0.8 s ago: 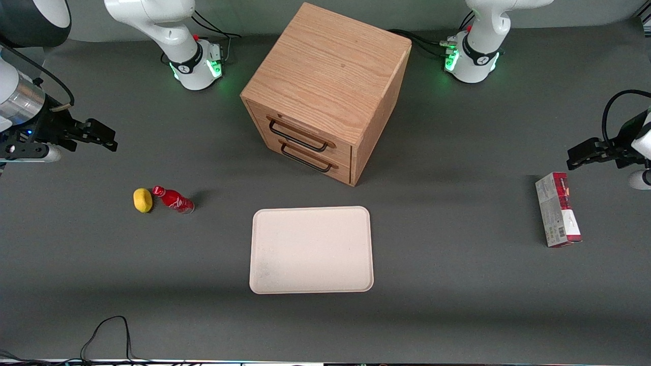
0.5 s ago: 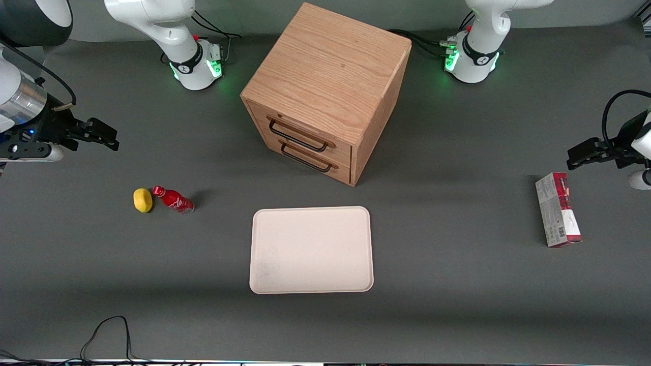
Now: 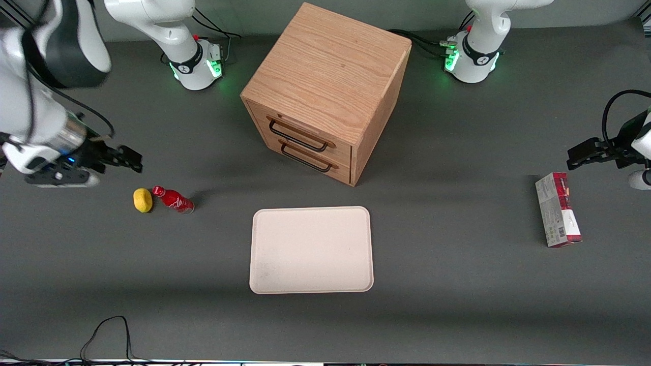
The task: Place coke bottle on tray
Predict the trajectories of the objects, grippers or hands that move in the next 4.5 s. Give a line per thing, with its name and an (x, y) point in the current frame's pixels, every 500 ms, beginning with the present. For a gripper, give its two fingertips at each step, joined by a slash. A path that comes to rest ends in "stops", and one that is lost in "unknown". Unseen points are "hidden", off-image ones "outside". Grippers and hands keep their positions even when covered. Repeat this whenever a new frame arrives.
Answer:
red coke bottle: (175, 200) (175, 200) (175, 200) (175, 200) (165, 203) (165, 213) (202, 239) (260, 263) (262, 271) (261, 271)
gripper: (106, 170)/(140, 170) (151, 192)/(180, 190) (152, 191)/(181, 190) (159, 193)/(171, 192) (155, 199)/(164, 199) (129, 195)/(141, 193) (172, 230)/(184, 227) (249, 259)/(260, 256) (248, 265)/(264, 260) (228, 258)/(261, 251)

